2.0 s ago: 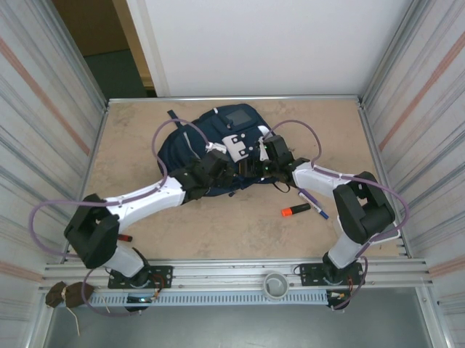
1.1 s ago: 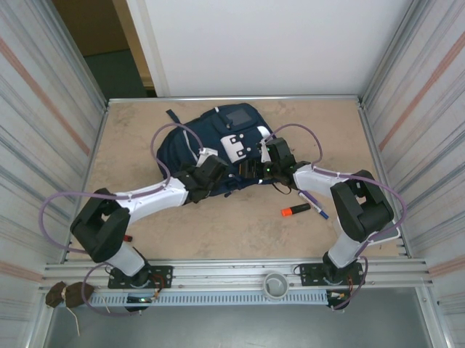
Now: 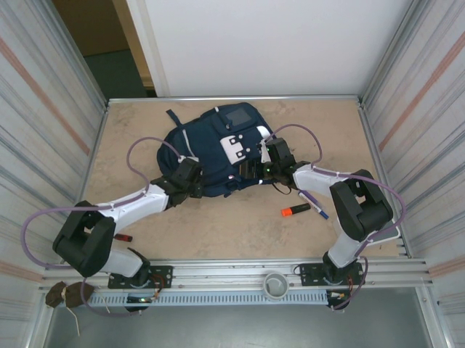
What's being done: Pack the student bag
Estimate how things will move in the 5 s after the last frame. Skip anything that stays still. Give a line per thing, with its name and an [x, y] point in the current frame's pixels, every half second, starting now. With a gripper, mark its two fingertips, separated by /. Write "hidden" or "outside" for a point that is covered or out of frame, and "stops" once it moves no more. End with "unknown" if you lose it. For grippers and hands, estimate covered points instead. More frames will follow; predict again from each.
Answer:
navy blue backpack: [215, 151] [216, 151] [216, 151] [216, 151] [216, 152] [216, 152] [221, 155] [228, 158] [229, 160] [228, 159] [226, 157]
robot's left gripper: [189, 183]/[198, 184] [194, 182]/[195, 182] [195, 181]/[196, 181] [209, 187]/[210, 187] [216, 187]/[216, 187] [214, 188]/[215, 188] [202, 184]/[203, 185] [232, 189]/[232, 190] [233, 189]/[234, 190] [205, 186]/[206, 186] [225, 190]/[225, 190]
robot's right gripper: [243, 169]/[256, 170] [244, 169]/[258, 170] [241, 175]/[254, 175] [259, 153]/[270, 156] [237, 165]/[248, 168] [230, 170]/[231, 170] [244, 169]/[244, 169] [260, 159]/[267, 162] [255, 173]/[260, 175] [260, 170]/[261, 171] [255, 152]/[261, 155]

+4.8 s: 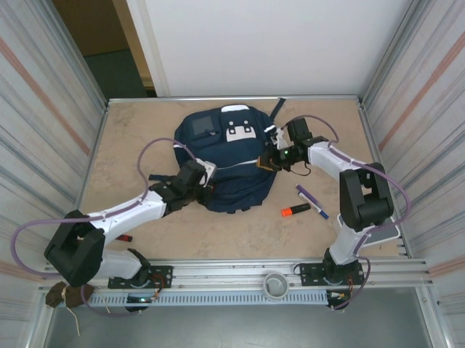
black highlighter with orange cap: [296, 210] [296, 210] [296, 210] [296, 210] [296, 210] [296, 210] [296, 210] [296, 210] [296, 210] [293, 209] [285, 204]
robot's left gripper: [211, 189]/[212, 189] [236, 191]/[236, 192] [235, 191]/[236, 192] [206, 184]/[207, 184] [202, 177]/[218, 186] [235, 167]/[247, 183] [235, 166]/[242, 174] [236, 166]/[237, 167] stops
robot's right gripper: [258, 164]/[259, 165] [258, 158]/[268, 163] [251, 167]/[256, 169] [254, 167]/[254, 168] [261, 165]/[273, 168] [281, 168]/[299, 172] [286, 177]/[307, 182] [294, 188]/[316, 193] [288, 203]/[311, 209] [278, 204]/[299, 210] [277, 207]/[287, 208]

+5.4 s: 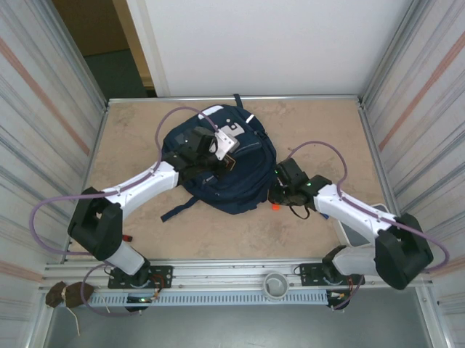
black highlighter with orange cap: [278, 195] [250, 170] [233, 155] stops
white marker with blue cap: [314, 206] [314, 206] [314, 206] [314, 206] [311, 208] [301, 213] [284, 213] [256, 182] hidden hidden hidden
robot's left gripper: [232, 161]/[233, 162] [229, 141]/[230, 141] [228, 140]/[229, 140] [229, 144]/[230, 144] stops
robot's right gripper: [272, 195]/[278, 196] [234, 156]/[240, 159] [246, 160]/[261, 163] [303, 193]/[326, 205] [300, 201]/[323, 213] [285, 211]/[305, 217] [281, 216]/[284, 215] [256, 177]/[258, 178] [231, 150]/[238, 155] [280, 152]/[297, 160] [293, 186]/[317, 192]

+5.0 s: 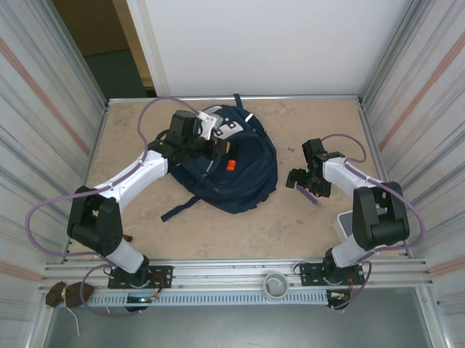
purple pen: [309, 196] [298, 189] [288, 183] hidden hidden hidden hidden hidden hidden hidden hidden
robot's left gripper: [228, 146]/[229, 146] [228, 146]/[229, 146] [228, 146]/[229, 146] [228, 145]/[229, 145] [227, 143]/[228, 144] [237, 162]/[246, 169] [191, 158]/[205, 157] [205, 166]/[213, 165] [223, 175]/[224, 175] stops
robot's right gripper: [293, 186]/[317, 192] [296, 197]/[305, 198] [291, 188]/[293, 189] [243, 156]/[245, 157] [238, 152]/[246, 157] [282, 159]/[294, 166] [255, 175]/[269, 179] [262, 170]/[268, 172] [270, 155]/[280, 157] [241, 190]/[252, 188] [235, 196]/[243, 194]

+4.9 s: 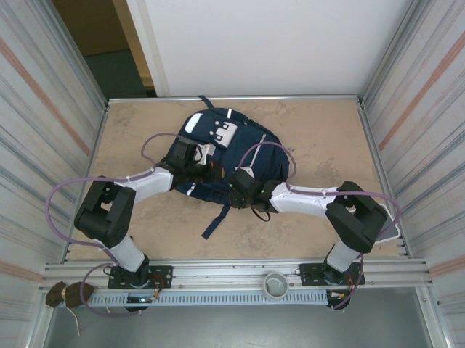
navy blue backpack: [228, 158] [228, 158] [227, 158] [226, 159] [225, 159] [225, 159] [222, 160] [218, 161] [218, 162] [215, 162] [211, 162]
robot's left gripper: [224, 175]/[224, 175] [224, 175]/[224, 175] [222, 174]/[223, 173] [217, 173]/[218, 173] [216, 168]/[225, 177] [239, 179]/[241, 191] [238, 180]/[238, 183] [225, 177]/[229, 189] [239, 180]/[241, 190] [228, 183]/[228, 185] [223, 177]/[228, 189]
robot's right gripper: [235, 196]/[244, 195] [235, 195]/[240, 195] [239, 193]/[239, 193] [255, 192]/[255, 192] [252, 190]/[252, 190] [252, 190]/[252, 190] [259, 185]/[259, 185] [257, 181]/[257, 181] [254, 184]/[254, 184] [258, 180]/[258, 180] [253, 179]/[253, 179]

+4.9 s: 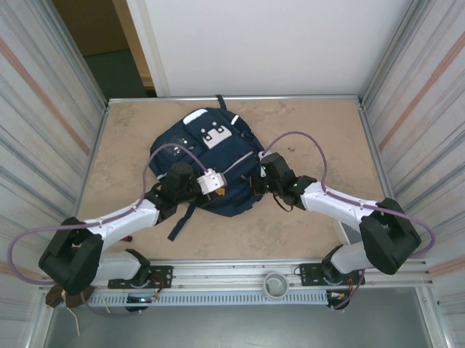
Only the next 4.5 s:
navy blue backpack: [211, 162] [211, 162] [211, 162] [211, 162] [209, 163] [209, 164] [211, 168] [218, 173] [224, 174] [225, 174]
robot's left gripper: [219, 178]/[224, 190] [231, 182]/[233, 189] [229, 182]/[230, 183] [229, 182]/[229, 183] [222, 181]/[222, 182] [218, 175]/[223, 186] [234, 177]/[234, 180] [234, 184]/[235, 185] [239, 183]/[239, 184] [240, 186]/[240, 188]
robot's right gripper: [254, 179]/[254, 179] [259, 171]/[268, 169] [248, 182]/[258, 178] [241, 181]/[250, 176] [246, 179]/[246, 178] [248, 175]/[248, 175] [245, 181]/[245, 181] [261, 175]/[261, 175] [263, 172]/[265, 172] [284, 163]/[295, 166]

